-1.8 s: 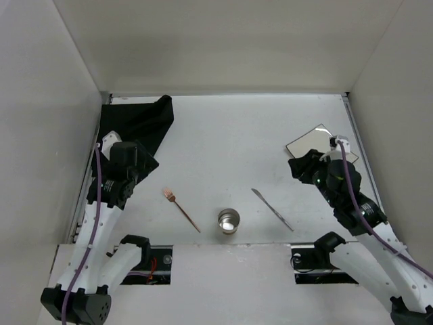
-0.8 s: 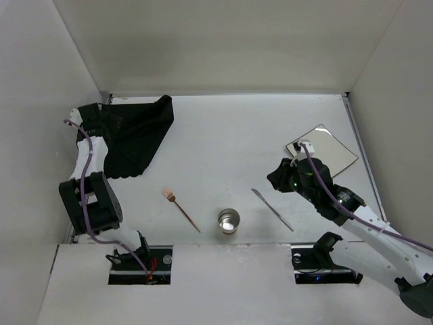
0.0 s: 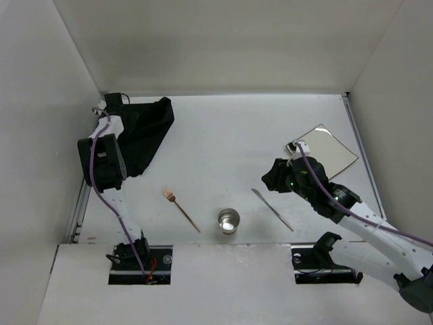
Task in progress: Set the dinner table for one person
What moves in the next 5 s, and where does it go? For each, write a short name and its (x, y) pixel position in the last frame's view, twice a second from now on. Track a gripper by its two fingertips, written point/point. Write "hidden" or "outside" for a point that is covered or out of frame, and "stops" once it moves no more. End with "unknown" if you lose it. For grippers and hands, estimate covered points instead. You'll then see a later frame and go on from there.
black cloth placemat: (133, 136) (139, 133) (178, 131) (181, 131) (181, 131) (181, 131) (216, 146) (228, 151) (229, 152) (230, 152) (229, 156)
left gripper: (129, 119)/(133, 122) (150, 115)/(154, 118) (225, 103)/(227, 106) (215, 94)/(220, 100) (174, 136)/(181, 143) (150, 159)/(158, 166) (157, 161)/(162, 167) (162, 165)/(168, 171) (165, 169)/(170, 176) (181, 182)/(185, 186) (180, 187)/(183, 191)
right gripper: (269, 190)/(262, 179) (265, 188)/(258, 177) (260, 170)/(244, 161) (260, 161)/(247, 153) (244, 163)/(237, 156) (234, 162)/(232, 159) (272, 164)/(270, 161) (285, 178)/(282, 175) (287, 181)/(285, 178) (288, 183)/(286, 180) (288, 186)/(286, 183)

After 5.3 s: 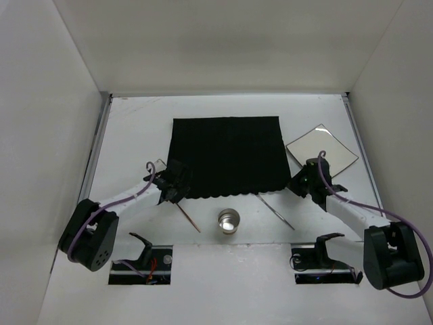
square white plate: (322, 153) (322, 153) (322, 153) (322, 153) (322, 152) (323, 152) (325, 154) (313, 153) (276, 146) (247, 141) (231, 141)
left gripper: (179, 190)/(182, 194) (187, 175)/(191, 184) (207, 164)/(211, 171) (211, 169)/(214, 177) (212, 171)/(216, 178) (212, 171)/(216, 178) (212, 171)/(215, 178) (209, 167)/(212, 174) (199, 158)/(203, 165) (189, 153)/(193, 159) (178, 156)/(182, 162)
right gripper: (288, 188)/(286, 185) (298, 189)/(290, 176) (331, 188)/(328, 167) (324, 196)/(325, 179) (321, 186)/(321, 173) (322, 180)/(322, 174) (327, 180)/(327, 174) (321, 176)/(321, 171) (295, 167)/(293, 163) (271, 161)/(268, 157) (254, 159)/(251, 155)

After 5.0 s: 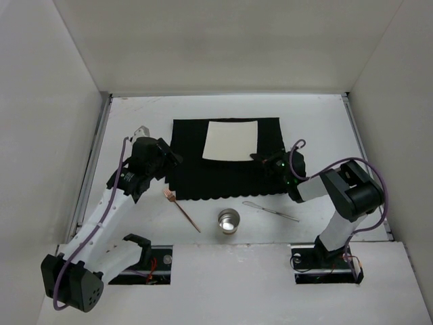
metal cup: (229, 221) (229, 221) (229, 221) (229, 221) (229, 221) (229, 221) (229, 221) (229, 216) (244, 180) (267, 135) (270, 126)
left gripper: (178, 156)/(181, 162) (177, 157)/(181, 163) (178, 158)/(181, 164) (179, 160)/(182, 166) (181, 161)/(184, 167) (182, 162)/(185, 168) (185, 161)/(187, 168) (185, 162)/(187, 168) (185, 162)/(188, 168) (187, 163)/(190, 169) (190, 164)/(192, 170)
right gripper: (253, 158)/(250, 155) (254, 160)/(251, 157) (256, 165)/(252, 159) (256, 175)/(252, 166) (248, 198)/(248, 187) (240, 218)/(244, 208) (237, 220)/(241, 216) (236, 213)/(240, 213) (252, 176)/(256, 177) (274, 133)/(278, 134) (278, 124)/(282, 125)

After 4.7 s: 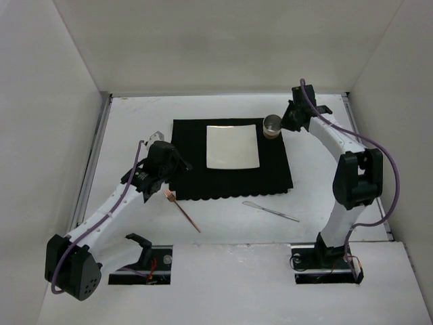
left gripper: (188, 163)/(191, 169) (191, 165)/(193, 171) (191, 165)/(194, 171) (189, 164)/(192, 170) (187, 162)/(190, 169) (184, 164)/(187, 170) (183, 165)/(186, 171) (182, 166)/(184, 172) stops
right gripper: (279, 124)/(283, 125) (277, 123)/(281, 125) (280, 126)/(288, 131) (280, 164)/(292, 165) (278, 209)/(294, 205) (272, 212)/(284, 206) (273, 213)/(281, 208) (274, 214)/(279, 210) stops

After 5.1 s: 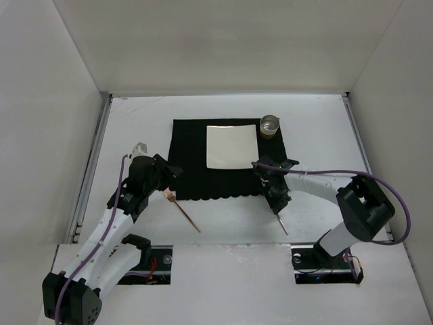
silver knife: (275, 211) (264, 215) (253, 219) (262, 182) (275, 168) (273, 164) stops
left gripper: (180, 167)/(182, 173) (180, 168)/(182, 174) (181, 169)/(183, 175) (183, 165)/(185, 171) (189, 165)/(191, 171) (185, 168)/(187, 175) (180, 176)/(185, 181) (166, 208)/(189, 198) (174, 219)/(192, 208) (180, 222)/(191, 213) (180, 222)/(190, 215)
right gripper: (275, 213)/(279, 211) (265, 218)/(269, 216) (255, 223)/(259, 220) (261, 185)/(265, 184) (274, 171)/(278, 171) (272, 168)/(277, 168) (270, 167)/(275, 167) (268, 171)/(279, 172) (273, 182)/(283, 185) (271, 186)/(281, 189) (268, 188)/(278, 192)

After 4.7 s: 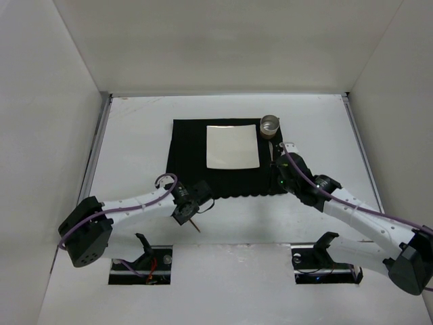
copper fork: (181, 209) (181, 209) (180, 209) (180, 202) (184, 176) (189, 163) (191, 165) stops
left gripper: (180, 223)/(191, 215) (181, 222)/(190, 215) (182, 220)/(188, 216) (181, 210)/(185, 208) (184, 182)/(188, 181) (187, 168)/(191, 168) (188, 171)/(193, 171) (186, 173)/(196, 173) (183, 172)/(201, 172) (171, 140)/(187, 157) (154, 150)/(166, 168)
right gripper: (269, 188)/(279, 191) (267, 188)/(277, 192) (265, 189)/(275, 193) (264, 189)/(275, 193) (265, 189)/(275, 193) (266, 191)/(276, 195) (267, 192)/(277, 196) (267, 192)/(277, 196) (266, 191)/(276, 195) (268, 174)/(276, 183) (295, 181)/(296, 180)

